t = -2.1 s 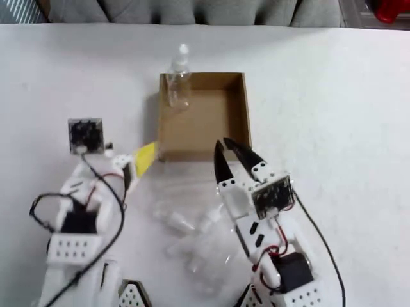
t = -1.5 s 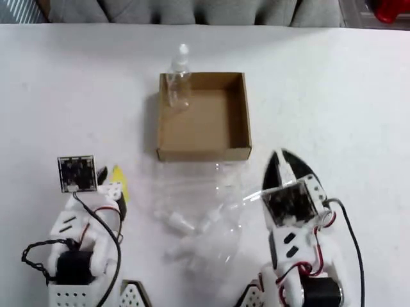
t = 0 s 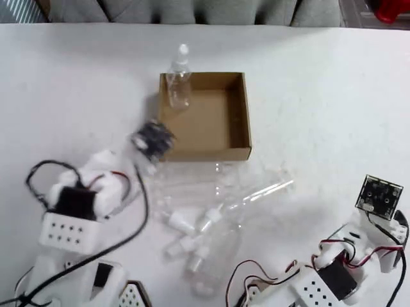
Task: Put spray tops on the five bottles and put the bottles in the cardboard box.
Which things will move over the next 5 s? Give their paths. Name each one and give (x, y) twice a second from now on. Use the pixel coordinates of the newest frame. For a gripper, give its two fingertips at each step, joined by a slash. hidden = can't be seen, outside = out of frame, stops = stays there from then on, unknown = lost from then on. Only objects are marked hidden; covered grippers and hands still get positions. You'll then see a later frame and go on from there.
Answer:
cardboard box: (204, 117) (204, 117) (204, 117) (204, 117) (204, 117) (204, 113) (204, 108) stops
clear bottle with spray top: (179, 80) (179, 80) (179, 80) (179, 80) (179, 80) (179, 76) (178, 72) stops
clear plastic bottle: (193, 193) (193, 193) (193, 193) (193, 193) (193, 193) (194, 188) (194, 184) (160, 173) (125, 162) (79, 170) (57, 173)
clear plastic bottle: (195, 171) (195, 171) (195, 171) (195, 171) (195, 171) (196, 166) (196, 161) stops
left gripper: (131, 176)/(137, 180) (173, 178)/(184, 214) (194, 181)/(201, 221) (208, 175)/(214, 209) (205, 177)/(209, 207) (206, 175)/(210, 203) (206, 174)/(211, 200) (166, 164)/(179, 188) (125, 153)/(147, 176) (72, 173)/(104, 177) (47, 178)/(81, 172)
right gripper: (389, 210)/(398, 210) outside outside outside outside outside outside outside outside (356, 160)/(364, 157) (279, 185)/(288, 180)

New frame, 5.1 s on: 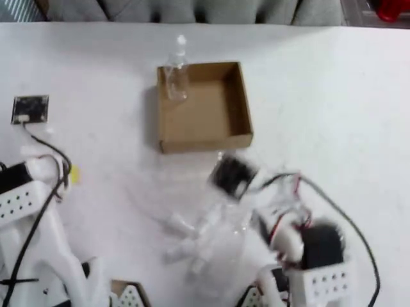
clear plastic bottle: (54, 173) (53, 173) (53, 173) (53, 173) (53, 173) (53, 172) (57, 169) (69, 164) (103, 152) (132, 141) (139, 135)
clear plastic bottle: (258, 191) (258, 191) (258, 191) (258, 191) (258, 191) (258, 192) (259, 196) (261, 198) (264, 198) stops
clear plastic bottle: (222, 258) (222, 258) (222, 258) (222, 258) (222, 258) (222, 260) (225, 265) (230, 270) (235, 270) (239, 270) (239, 270)
white spray top: (209, 219) (209, 219) (209, 219) (209, 219) (209, 219) hidden hidden hidden hidden (277, 96) (255, 64)
left gripper: (44, 178)/(78, 171) (42, 174)/(78, 166) (42, 174)/(78, 166) (42, 174)/(78, 166) (43, 174)/(78, 165) (43, 173)/(79, 165) (46, 169)/(81, 161) (56, 159)/(91, 153) (88, 141)/(125, 142) (116, 124)/(154, 131) (123, 118)/(162, 125)
right gripper: (259, 192)/(269, 185) (215, 225)/(224, 206) (199, 233)/(202, 207) (201, 233)/(200, 208) (203, 231)/(198, 207) (208, 227)/(200, 207) (212, 215)/(207, 204) (217, 188)/(218, 178) (244, 133)/(258, 129) (264, 84)/(288, 82) (235, 56)/(260, 45)

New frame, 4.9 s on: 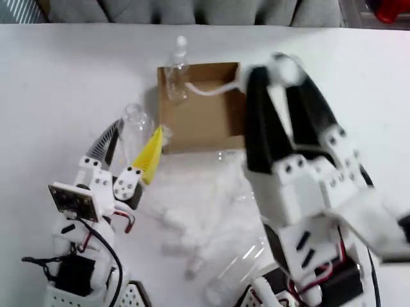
clear plastic bottle: (138, 136) (142, 134) (143, 137) (143, 137) (143, 137) (142, 139) (142, 139) (142, 139) (138, 136) (132, 131) (136, 124)
clear plastic bottle: (266, 198) hidden (272, 192) (272, 192) (272, 187) (272, 187) (272, 187) (272, 187) hidden hidden (272, 187)
white spray top: (277, 74) (168, 22) (154, 38) (157, 40) (140, 69) (135, 100) (135, 97) (133, 100) (126, 101) (115, 90) (116, 75)
left gripper: (122, 118)/(161, 125) (127, 117)/(165, 125) (129, 120)/(165, 129) (129, 120)/(165, 129) (129, 120)/(165, 129) (127, 122)/(165, 130) (128, 121)/(165, 130) (128, 122)/(165, 130) (123, 119)/(159, 125) (114, 112)/(151, 114) (118, 105)/(153, 103)
right gripper: (256, 67)/(279, 54) (148, 12)/(181, 11) (135, 31)/(165, 28) (137, 34)/(167, 28) (123, 62)/(149, 55) (112, 87)/(140, 67) (109, 69)/(119, 65) (114, 83)/(122, 79) (150, 71)/(158, 68) (170, 132)/(177, 129) (151, 173)/(157, 167)

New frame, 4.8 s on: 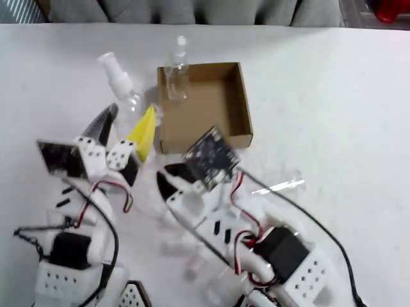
clear plastic bottle: (133, 124) (140, 125) (138, 127) (143, 119) (147, 112) (166, 98) (175, 91) (177, 93) (176, 96) stops
white spray top: (117, 75) (115, 75) (102, 95) (112, 90) (122, 86) (144, 73) (160, 63) (166, 65) (166, 69) stops
left gripper: (115, 103)/(152, 104) (122, 107)/(154, 100) (117, 115)/(148, 108) (120, 107)/(154, 102) (124, 99)/(160, 96) (144, 85)/(179, 85) (158, 80)/(190, 80) (161, 82)/(193, 82) (161, 85)/(191, 85) stops
right gripper: (158, 171)/(165, 167) (140, 175)/(146, 166) (139, 166)/(145, 158) (192, 167)/(199, 163) (245, 168)/(254, 167) (274, 172)/(281, 172) (278, 172)/(285, 172) stops

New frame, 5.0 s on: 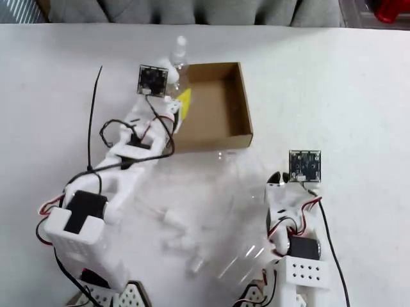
left gripper: (161, 86)/(191, 88) (160, 87)/(192, 90) (160, 88)/(197, 93) (157, 88)/(202, 96) (156, 90)/(200, 98) (138, 102)/(184, 107) (106, 137)/(156, 136) (89, 165)/(139, 157) (79, 186)/(127, 174) (82, 187)/(128, 177) (83, 187)/(128, 179)
right gripper: (278, 171)/(285, 172) (278, 171)/(285, 172) (278, 171)/(285, 172) (278, 171)/(285, 172) (278, 171)/(285, 172) (278, 171)/(285, 172) (278, 171)/(285, 172) (285, 173)/(293, 174) (292, 175)/(300, 176) (286, 190)/(292, 187) (279, 178)/(285, 175)

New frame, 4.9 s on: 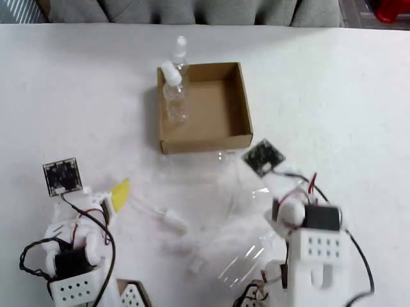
cardboard box: (204, 108) (204, 108) (198, 105) (186, 97) stops
clear bottle with spray top: (178, 72) (178, 72) (172, 69) (165, 61) (164, 60) stops
clear plastic bottle: (175, 101) (175, 101) (169, 98) (160, 88) stops
clear plastic bottle: (196, 161) (196, 161) (196, 161) (196, 161) (196, 161) (196, 161) (185, 164) (168, 167) (168, 165) stops
clear plastic bottle: (270, 187) (270, 187) (270, 187) (270, 187) (270, 187) (270, 187) (270, 187) (270, 187) (274, 188) (284, 189) (288, 190)
white spray top: (171, 73) (171, 73) (165, 72) (155, 63) (150, 65) (147, 65) (150, 63) stops
left gripper: (83, 187)/(128, 179) (83, 187)/(128, 179) (83, 187)/(128, 179) (83, 187)/(128, 179) (83, 187)/(128, 179) (83, 187)/(128, 179) (83, 187)/(128, 179) (85, 185)/(128, 180) (99, 181)/(132, 192) (126, 181)/(142, 215) (145, 165)/(145, 211)
right gripper: (279, 182)/(286, 179) (274, 150)/(282, 150) (256, 150)/(264, 152) (240, 150)/(248, 152) (246, 152)/(254, 154) (250, 155)/(258, 157) (235, 162)/(243, 164) (232, 163)/(240, 163) (266, 163)/(273, 162) (289, 176)/(297, 175) (299, 180)/(306, 180)

